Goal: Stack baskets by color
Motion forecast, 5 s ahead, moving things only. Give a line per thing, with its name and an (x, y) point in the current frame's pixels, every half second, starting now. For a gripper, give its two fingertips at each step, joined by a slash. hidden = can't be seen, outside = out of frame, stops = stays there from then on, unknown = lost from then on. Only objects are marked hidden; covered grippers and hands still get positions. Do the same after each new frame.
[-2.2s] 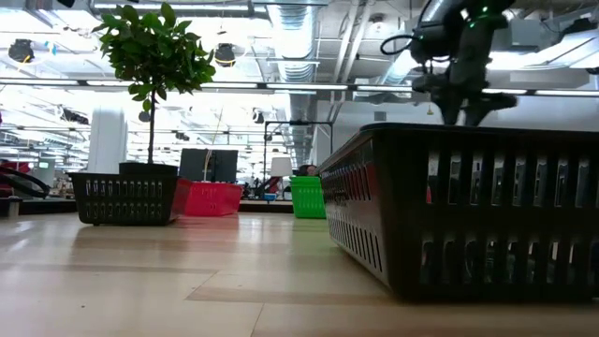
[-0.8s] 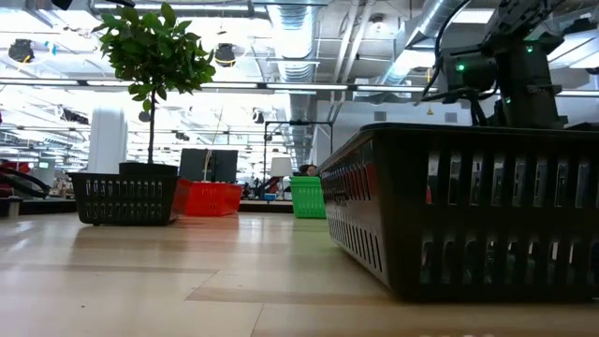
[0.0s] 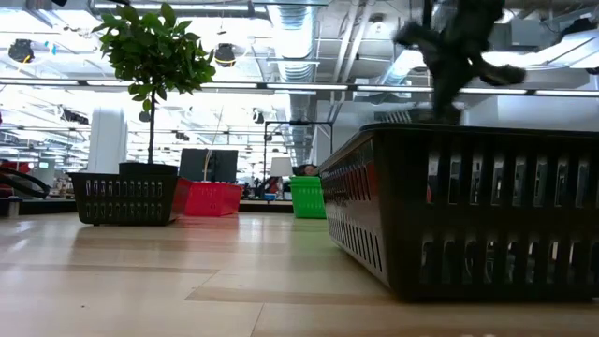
black slotted plastic basket: (418, 134) (337, 69) (271, 37) (228, 72) (185, 107) (142, 142) (151, 159) (160, 176) (169, 193) stops
black slotted plastic basket: (130, 198) (130, 198) (130, 198) (131, 198) (131, 198) (132, 198) (144, 199) (156, 199) (168, 199) stops
robot's right gripper: (434, 117)/(434, 117) (365, 62)/(365, 62) (315, 50)/(315, 50) (249, 41)/(249, 42) (178, 84)/(178, 84) (188, 135)/(189, 136) (203, 147)/(204, 148) (205, 148)/(211, 153) (203, 137)/(221, 153) (383, 29)/(403, 43) (487, 53)/(533, 70)

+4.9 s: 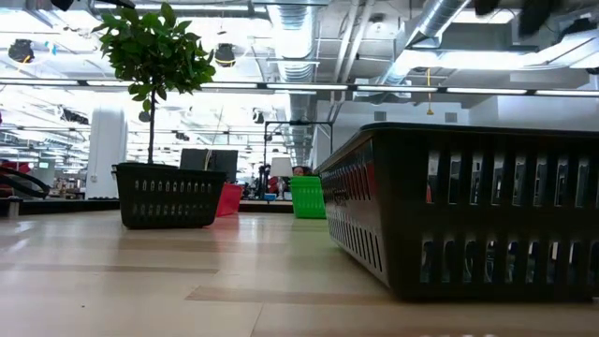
black slotted plastic basket: (473, 210) (473, 210) (464, 206) (406, 134) (311, 65) (242, 82) (193, 132) (186, 154) (186, 167) (184, 178) (183, 188)
robot's right gripper: (486, 24)/(527, 41) (482, 162)/(537, 187) (500, 205)/(511, 209) (421, 154)/(423, 155) (335, 76)/(336, 77) (235, 83)/(237, 84) (207, 133)/(208, 134) (212, 149)/(215, 152) (212, 149)/(222, 158) (209, 128)/(224, 141) (223, 104)/(234, 114)

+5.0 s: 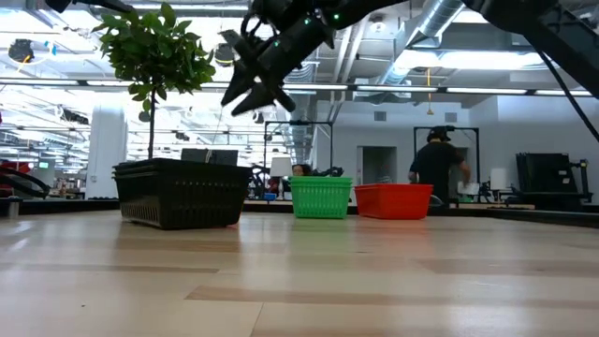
stack of green plastic baskets: (320, 197) (320, 197) (320, 197) (320, 197) (320, 197) (320, 197) (320, 197) (320, 197) (323, 197) (336, 197) (337, 197)
robot's left gripper: (133, 12)/outside (130, 16)/outside (129, 18)/outside (128, 19)/outside (128, 19)/outside (127, 20)/(143, 0) stops
robot's right gripper: (223, 104)/(234, 114) (224, 115)/(238, 123) (216, 148)/(235, 157) (223, 176)/(242, 183) (220, 177)/(238, 185) (222, 181)/(237, 187) (227, 186)/(228, 186) (227, 162)/(227, 162) (207, 170)/(227, 181) (204, 186)/(226, 198) (202, 141)/(221, 156)

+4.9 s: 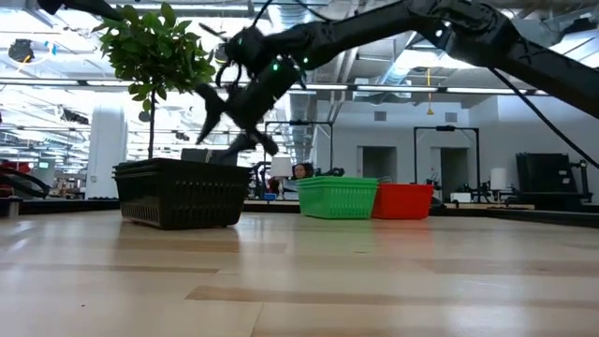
black slotted plastic basket: (180, 194) (180, 194) (180, 194) (180, 194) (180, 194) (180, 194) (180, 194) (181, 194) (185, 194) (190, 194) (192, 194)
black slotted plastic basket: (179, 199) (179, 199) (179, 199) (179, 199) (179, 199) (179, 199) (179, 199) (180, 199) (184, 200) (189, 200) (191, 200)
robot's left gripper: (125, 20)/(141, 3) (121, 24)/(138, 8) (115, 35)/(127, 20) (114, 63)/(127, 56) (111, 101)/(132, 97) (139, 130)/(160, 126) (158, 128)/(172, 118) (154, 136)/(171, 131) (147, 174)/(161, 182) (197, 193)/(216, 182) (205, 128)/(223, 111)
robot's right gripper: (199, 149)/(219, 164) (203, 163)/(221, 178) (199, 138)/(216, 154) (210, 83)/(227, 100) (221, 91)/(238, 105) (243, 59)/(259, 74) (263, 18)/(278, 36) (282, 52)/(298, 63) (284, 62)/(299, 72) (287, 63)/(302, 73) (277, 117)/(292, 123)

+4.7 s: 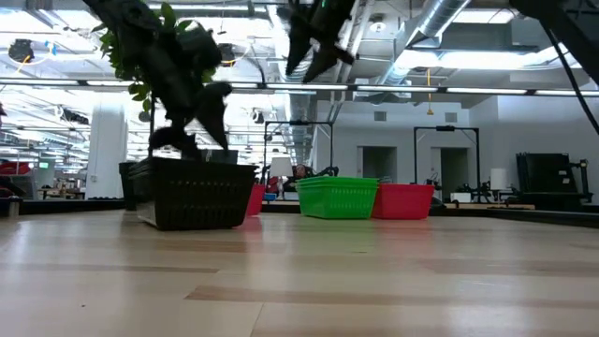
red plastic basket: (229, 199) (229, 199) (229, 199) (229, 199) (229, 199) (229, 199) (242, 200) (268, 195) (282, 161) (285, 88) (289, 40)
robot's left gripper: (207, 167)/(226, 154) (193, 112)/(210, 93) (177, 97)/(196, 76) (177, 97)/(195, 76) (177, 97)/(195, 77) (155, 143)/(177, 137) (174, 189)/(195, 191) (219, 198)/(227, 195) (243, 165)/(243, 165) (260, 85)/(260, 85) (263, 53)/(263, 53)
robot's right gripper: (288, 74)/(304, 83) (264, 145)/(280, 151) (247, 172)/(261, 175) (253, 174)/(263, 178) (243, 160)/(244, 161) (274, 99)/(275, 107) (308, 14)/(312, 28) (321, 13)/(325, 26) (347, 46)/(360, 51) (333, 32)/(358, 37) outside/(327, 3)

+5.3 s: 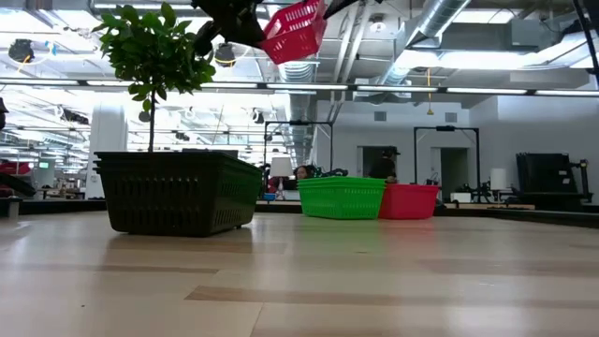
black slotted plastic basket: (182, 194) (182, 194) (182, 194) (182, 194) (182, 194) (182, 194) (182, 194) (182, 194) (182, 194) (197, 194) (221, 196)
black slotted plastic basket: (181, 202) (181, 202) (181, 202) (181, 202) (181, 202) (181, 202) (181, 202) (181, 202) (181, 202) (196, 202) (221, 202)
black slotted plastic basket: (182, 186) (182, 186) (182, 186) (182, 186) (182, 186) (182, 186) (182, 186) (182, 186) (182, 186) (197, 188) (221, 190)
red plastic basket: (293, 32) (294, 29) (309, 35) (347, 91) (387, 153) (402, 182) (404, 190) (404, 197) stops
robot's left gripper: (267, 48)/(267, 48) (271, 42)/(271, 42) (278, 36)/(284, 30) outside outside (237, 3)/outside (235, 6)/outside (184, 63)/(202, 37) (172, 105)/(179, 81) (222, 155)/(222, 155) (232, 197)/(232, 197)
robot's right gripper: (305, 4)/(327, 17) (316, 15)/(322, 19) (322, 25)/(323, 25) (359, 73)/(359, 73) (394, 149)/(394, 149) (409, 175)/(409, 176) (405, 175)/(410, 178) (391, 139)/(401, 145) (390, 125)/(399, 131) stops

